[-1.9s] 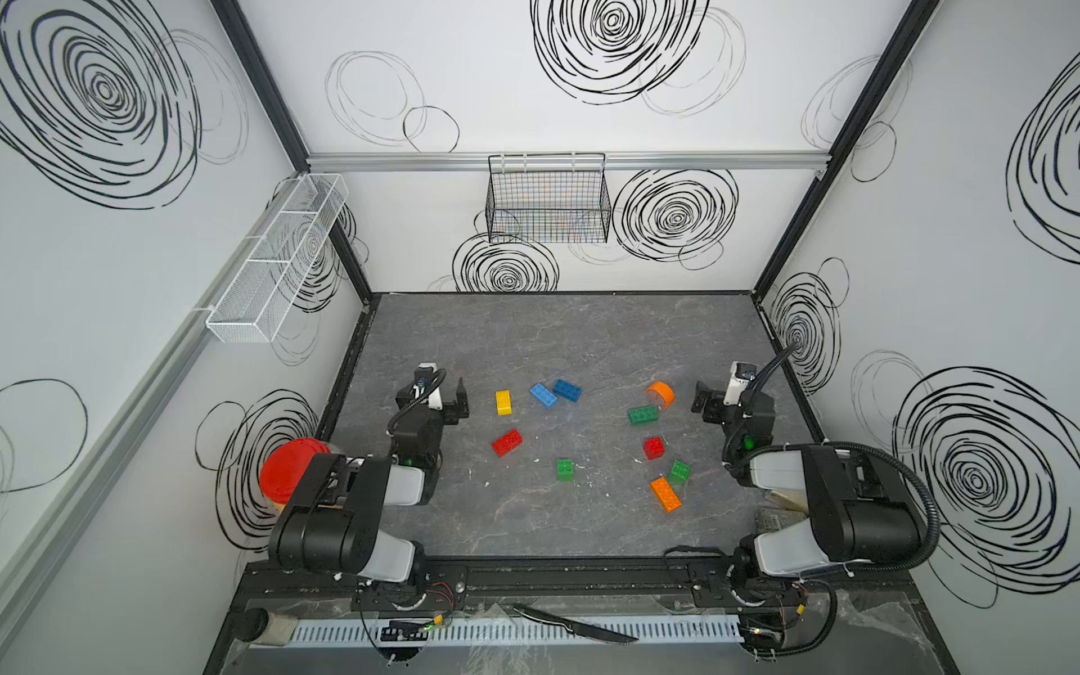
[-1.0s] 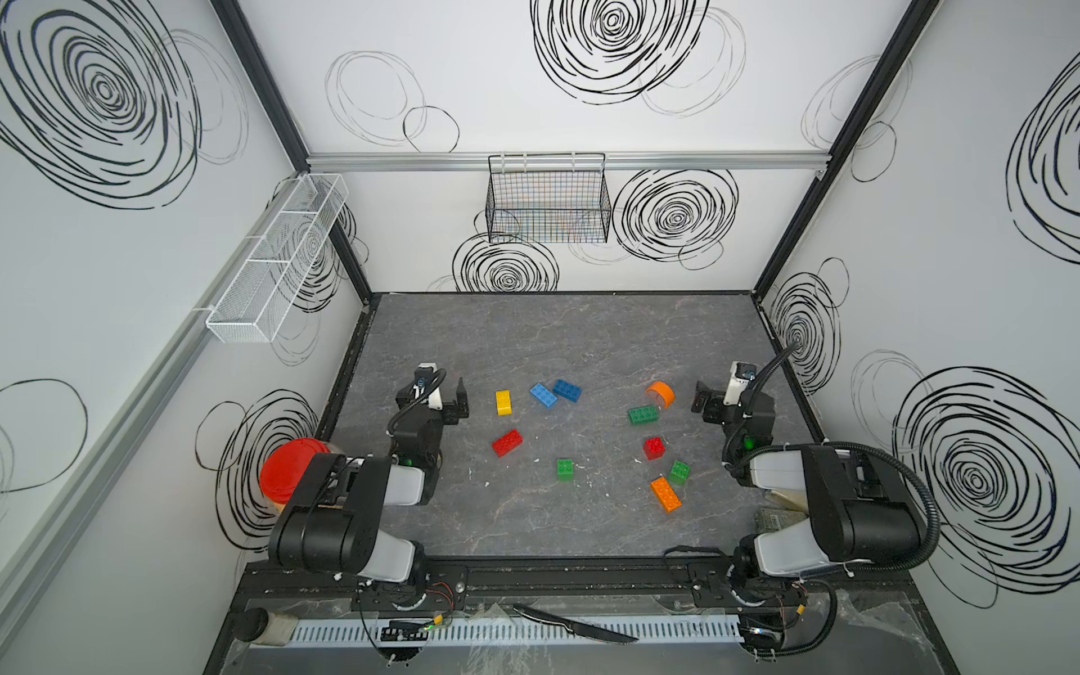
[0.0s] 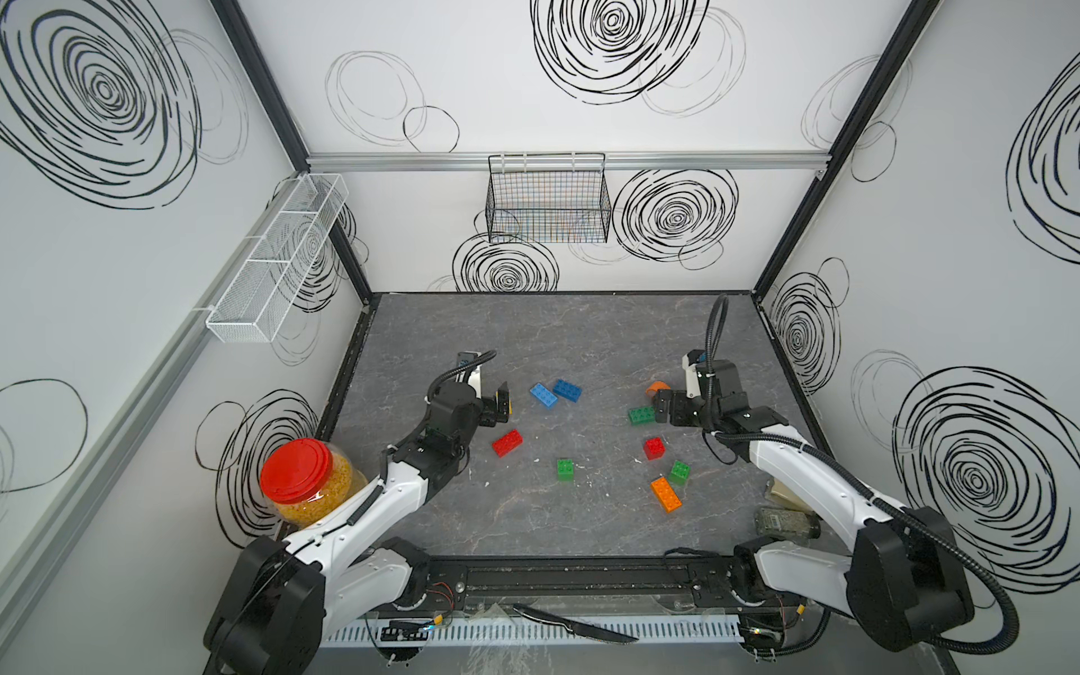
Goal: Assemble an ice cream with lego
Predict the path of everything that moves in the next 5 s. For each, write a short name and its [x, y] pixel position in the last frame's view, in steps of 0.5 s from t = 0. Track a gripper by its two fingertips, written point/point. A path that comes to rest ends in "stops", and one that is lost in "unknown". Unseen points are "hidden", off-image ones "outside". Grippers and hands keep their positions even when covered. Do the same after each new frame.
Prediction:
small red square brick: [653, 447] [653, 447] [649, 448] [640, 448] [619, 445] [606, 442] stops
left gripper: [478, 386]/[505, 385] [481, 400]/[507, 398] [482, 409]/[507, 407] [479, 410]/[504, 408] [476, 408]/[501, 406] [474, 407]/[499, 405] [479, 410]/[505, 409] stops
right gripper: [655, 395]/[678, 397] [645, 429]/[669, 430] [637, 449]/[659, 451] [629, 450]/[650, 452] [608, 445]/[629, 447] [592, 444]/[621, 446] [620, 438]/[647, 444] [654, 446]/[677, 458] [670, 462]/[695, 479] [672, 464]/[690, 476] [661, 456]/[680, 467]

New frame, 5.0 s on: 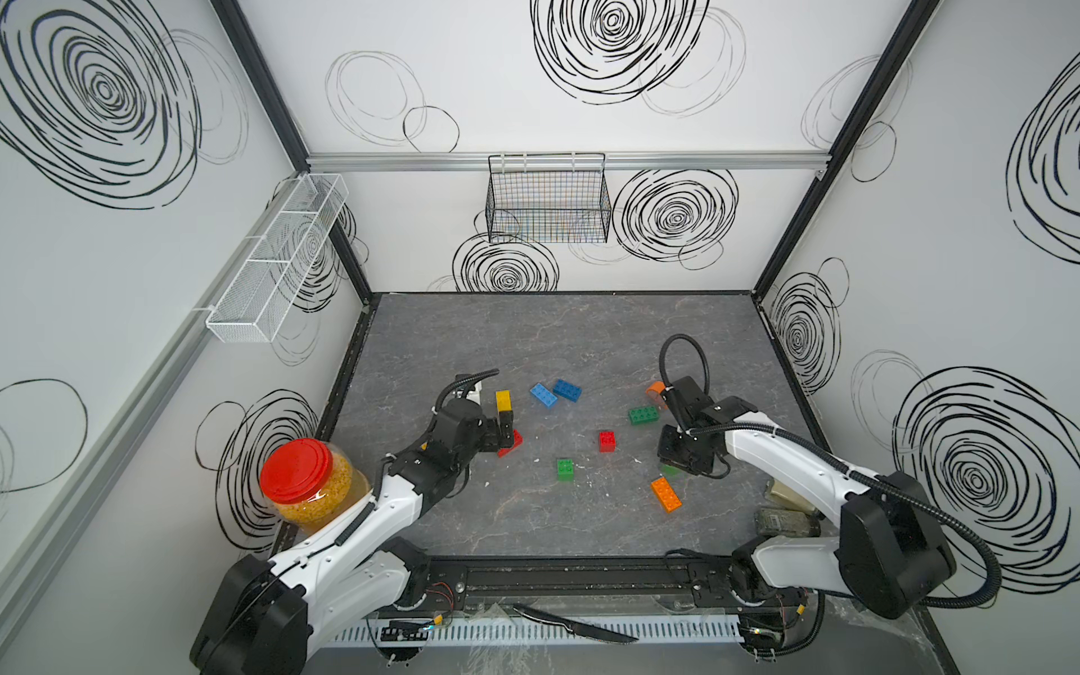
small green square brick: [670, 464] [625, 442] [607, 434] stops
right gripper: [661, 456]/[680, 467] [617, 439]/[635, 443] [599, 432]/[618, 434] [598, 433]/[618, 435] [597, 434]/[618, 435] [597, 431]/[618, 433] [597, 430]/[618, 432] [596, 430]/[618, 432] [596, 434]/[618, 436] [593, 442]/[619, 443] [600, 420]/[632, 422]

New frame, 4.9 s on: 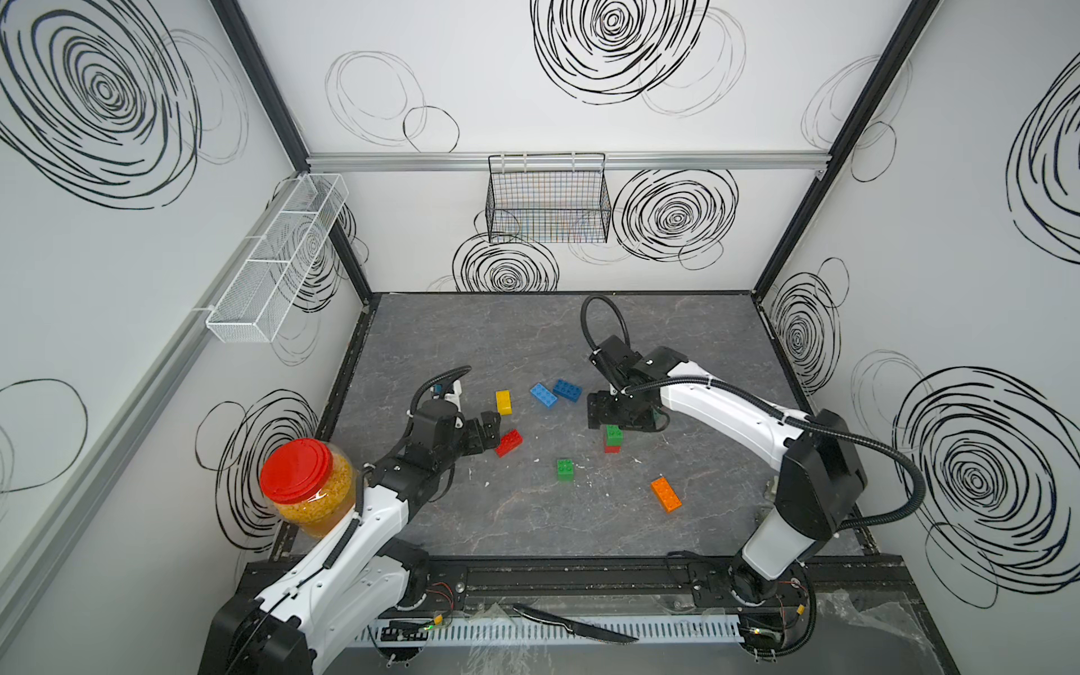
long dark green brick: hidden [643, 413] [643, 413] [642, 411] [642, 408] [641, 405] [621, 412] [612, 425] stops
right gripper: [591, 424]/[623, 425] [638, 405]/[668, 407] [632, 413]/[663, 410] [630, 412]/[660, 408] [628, 409]/[658, 405] [626, 405]/[656, 402] [606, 412]/[637, 409] [595, 422]/[626, 421] stops

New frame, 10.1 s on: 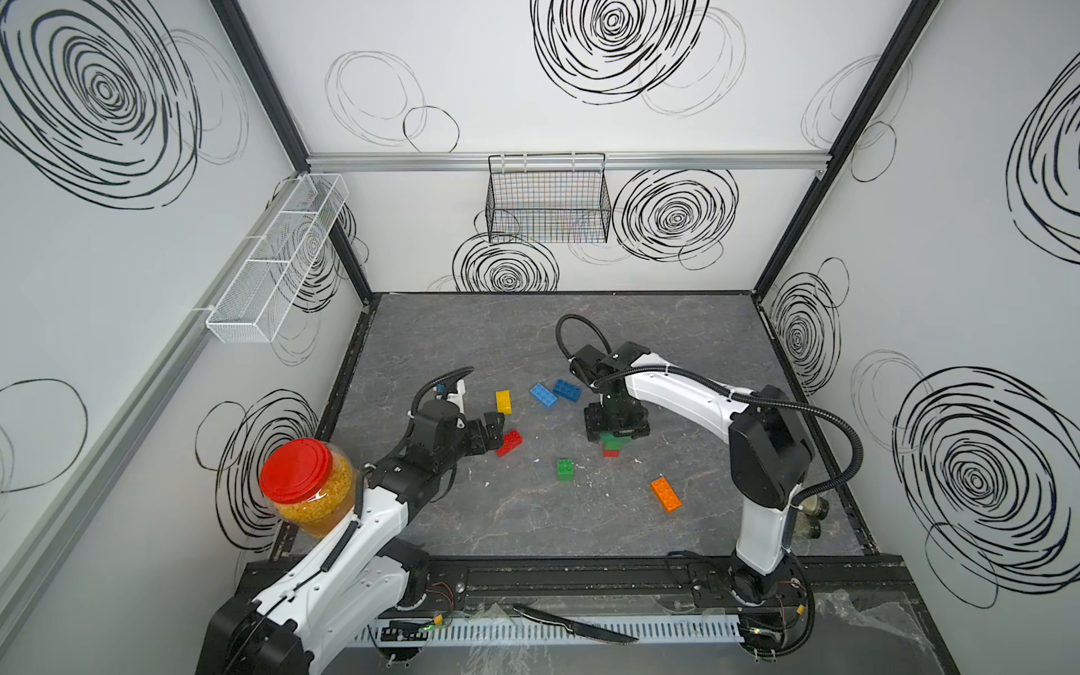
long orange brick: [665, 494] [665, 494] [665, 494] [665, 494] [665, 494] [665, 494] [665, 494] [665, 493] [663, 488] [651, 440] [631, 410]
right gripper: [589, 437]/[633, 434] [600, 430]/[636, 430] [632, 446]/[661, 459] [652, 461]/[684, 493] [654, 467]/[688, 508] [654, 468]/[687, 511] [653, 467]/[685, 510] [655, 469]/[683, 506] [651, 464]/[682, 501] [641, 424]/[670, 449] [616, 402]/[648, 407]

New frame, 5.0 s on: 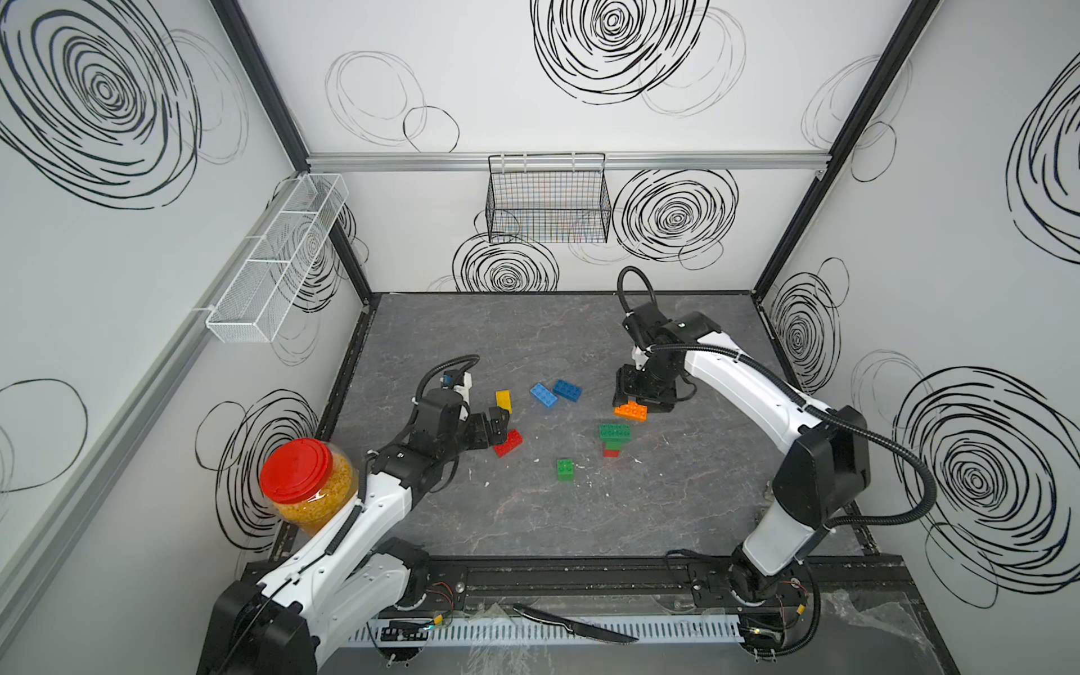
long orange brick: [631, 410] [616, 420] [619, 420] [618, 424] stops
right gripper: [616, 402]/[648, 407] [599, 413]/[634, 412] stops

